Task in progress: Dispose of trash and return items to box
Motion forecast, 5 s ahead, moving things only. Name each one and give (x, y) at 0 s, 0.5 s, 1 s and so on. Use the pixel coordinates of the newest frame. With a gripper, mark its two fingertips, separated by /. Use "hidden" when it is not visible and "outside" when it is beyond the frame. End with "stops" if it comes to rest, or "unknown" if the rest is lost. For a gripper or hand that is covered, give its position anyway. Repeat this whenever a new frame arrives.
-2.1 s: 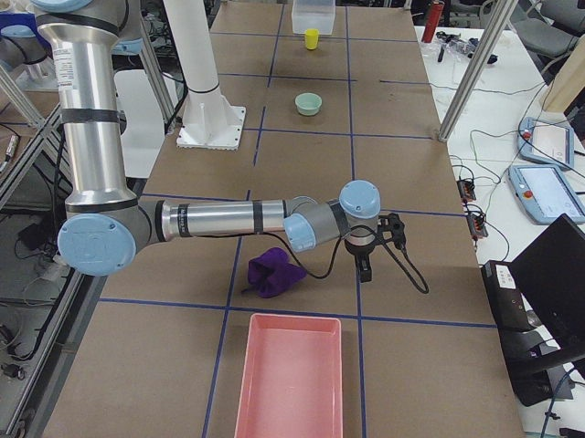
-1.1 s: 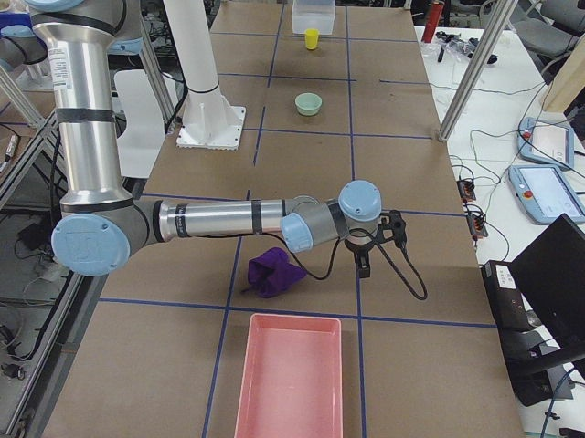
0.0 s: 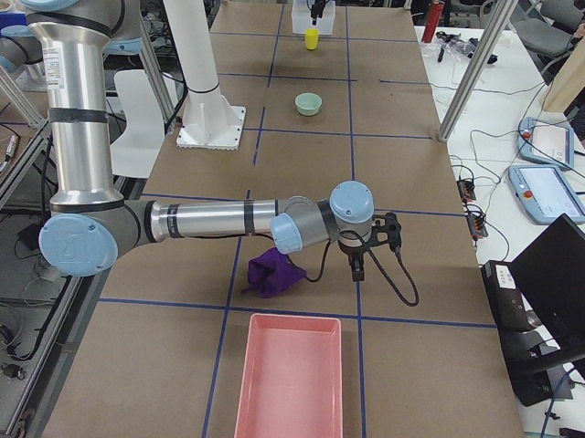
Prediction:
yellow cup: (312, 38) (312, 38) (312, 38) (312, 38) (312, 38) (317, 30) (322, 22) (322, 11) (319, 3) (314, 7) (315, 11)
robot's left gripper: (319, 22)/(313, 29) (314, 24)/(309, 31) (317, 26)/(311, 33) (316, 32)/(310, 38) (314, 38)/(310, 41) (314, 39)/(314, 40) (323, 29)/(322, 29) (329, 1)/(328, 2) (319, 3)/(319, 3) (314, 11)/(314, 12) (314, 18)/(314, 18)
robot's right gripper: (354, 244)/(358, 274) (353, 244)/(358, 274) (353, 244)/(358, 275) (353, 245)/(357, 276) (352, 248)/(356, 279) (351, 246)/(355, 277) (349, 239)/(353, 269) (340, 216)/(344, 243) (335, 208)/(338, 235) (333, 208)/(335, 235) (328, 215)/(330, 241)

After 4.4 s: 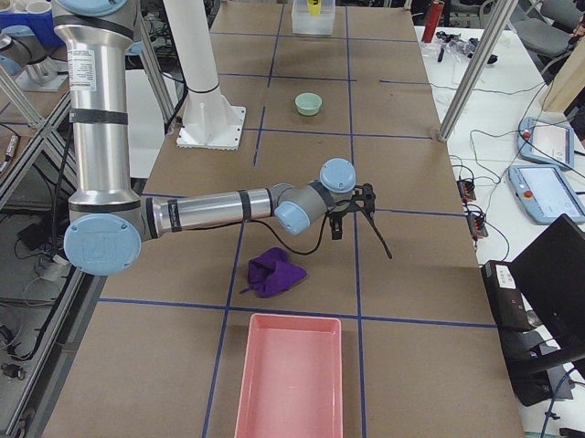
purple cloth: (273, 273) (273, 273) (273, 273) (273, 273) (273, 273) (273, 273) (284, 266) (296, 258) (307, 261) (311, 289) (316, 317)
robot's left gripper: (315, 10)/(315, 10) (314, 17)/(313, 18) (325, 12)/(322, 17) (346, 0)/(344, 6) (351, 12)/(351, 17) (345, 31)/(346, 36) (328, 57)/(330, 63) (313, 81)/(314, 89) (307, 94)/(308, 102) (302, 101)/(302, 106) (310, 99)/(310, 99)
robot's right gripper: (333, 208)/(336, 234) (329, 214)/(331, 240) (316, 228)/(317, 254) (289, 242)/(286, 268) (276, 249)/(270, 275) (272, 248)/(267, 273) (267, 259)/(265, 266) (282, 245)/(282, 246) (308, 234)/(308, 235) (319, 248)/(319, 249) (315, 296)/(315, 297)

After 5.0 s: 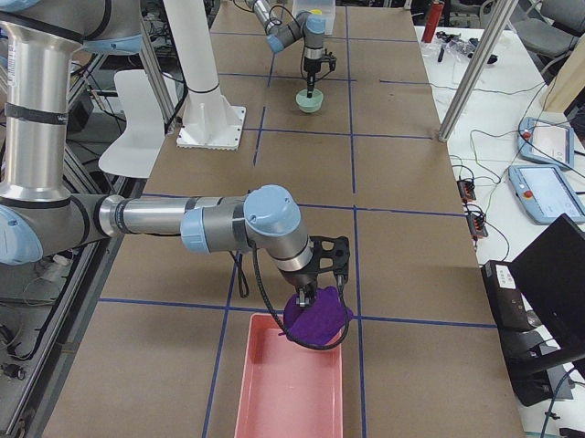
light green bowl: (309, 100) (330, 60) (351, 19) hidden hidden hidden hidden (312, 7) stops
purple cloth: (316, 317) (304, 349) (291, 382) (288, 390) stops
robot's left gripper: (310, 99)/(310, 99) (340, 64)/(340, 64) (361, 14)/(361, 14) outside outside outside outside outside/(311, 2) outside outside outside
robot's right gripper: (315, 296)/(315, 297) (290, 350)/(290, 351) (287, 365)/(286, 376) (314, 330)/(313, 365) (346, 277)/(348, 310) (352, 240)/(354, 270) (350, 233)/(352, 264) (350, 234)/(351, 264) (355, 228)/(356, 258) (353, 225)/(355, 254) (345, 227)/(349, 255)

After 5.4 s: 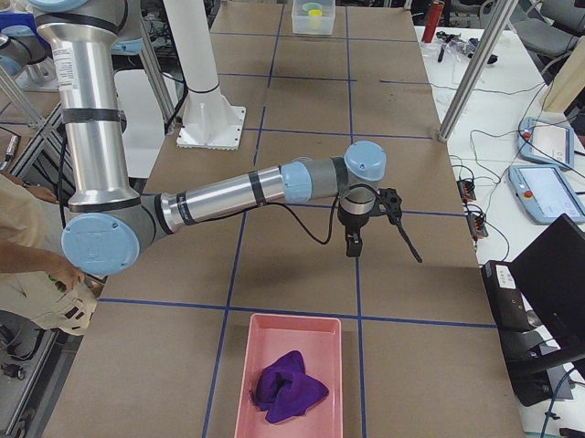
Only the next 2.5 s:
robot's right gripper: (346, 226)/(350, 254) (336, 241)/(341, 270) (327, 248)/(333, 279) (325, 253)/(331, 284) (327, 254)/(332, 285) (329, 256)/(335, 287)

